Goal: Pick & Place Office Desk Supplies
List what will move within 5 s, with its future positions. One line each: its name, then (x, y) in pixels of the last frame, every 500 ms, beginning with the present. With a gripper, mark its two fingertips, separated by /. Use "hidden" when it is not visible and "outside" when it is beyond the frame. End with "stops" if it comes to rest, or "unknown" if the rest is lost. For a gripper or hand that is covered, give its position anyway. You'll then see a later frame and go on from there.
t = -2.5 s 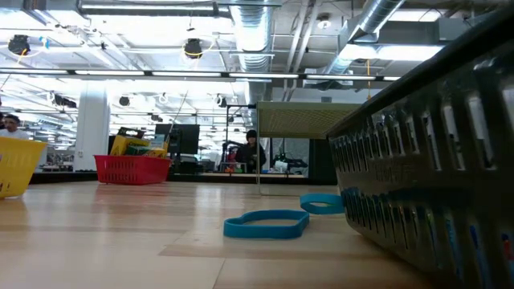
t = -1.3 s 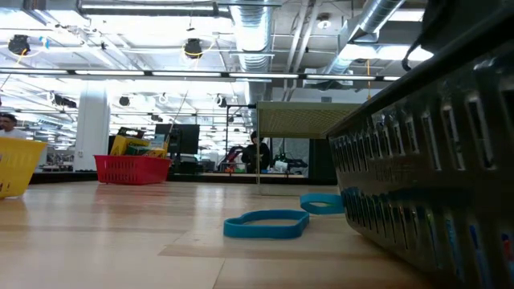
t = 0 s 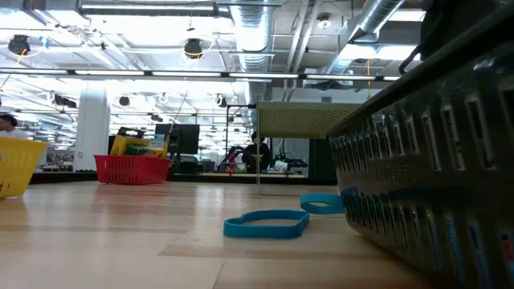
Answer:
robot's right gripper: (499, 202)/(505, 202) (482, 147)/(482, 147) (405, 22)/(405, 22) outside outside outside outside outside outside outside outside

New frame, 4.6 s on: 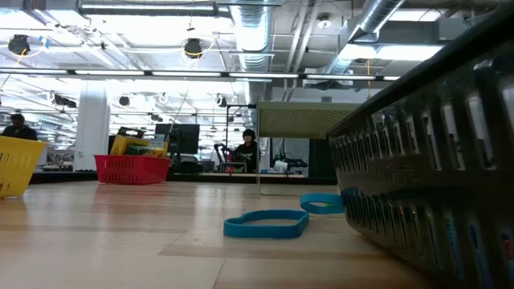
robot's right gripper: outside outside outside outside outside outside outside outside outside outside outside/(417, 4)

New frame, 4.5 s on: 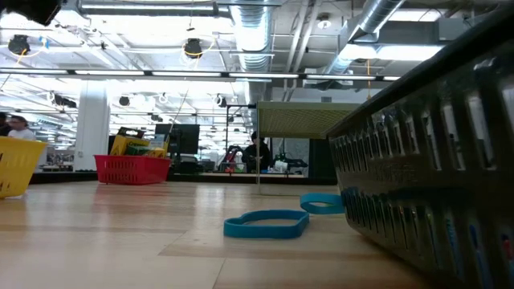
robot's right gripper: outside outside/(417, 4) (454, 128)/(494, 135) (469, 182)/(503, 192) (469, 182)/(471, 182) (371, 26)/(372, 26) outside outside outside outside outside

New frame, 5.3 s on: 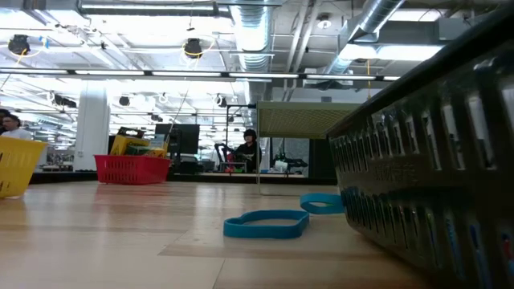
robot's left gripper: outside outside outside (13, 71)/(33, 30) outside outside outside outside outside stops
robot's right gripper: outside outside outside outside/(308, 6) (417, 11)/(448, 33) (442, 129)/(483, 143) (391, 145)/(417, 157) (413, 201)/(436, 208) (393, 181)/(404, 186) (399, 184)/(402, 185) (380, 136)/(380, 137)

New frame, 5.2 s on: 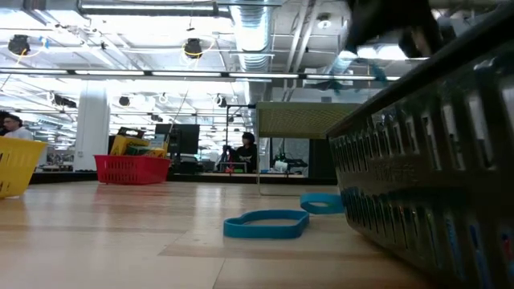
robot's right gripper: (348, 53)/(348, 53) outside outside outside outside outside outside outside outside outside outside/(298, 17)

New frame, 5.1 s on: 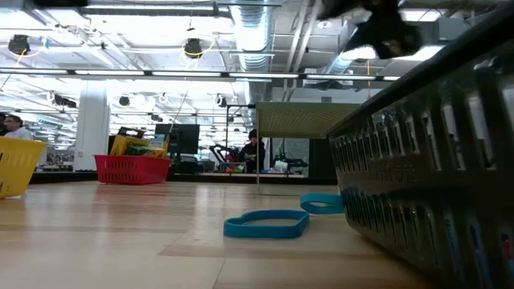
robot's right gripper: (319, 15)/(337, 48) (503, 89)/outside (507, 177)/outside (504, 207)/outside outside (404, 48)/(404, 48) outside outside outside outside outside

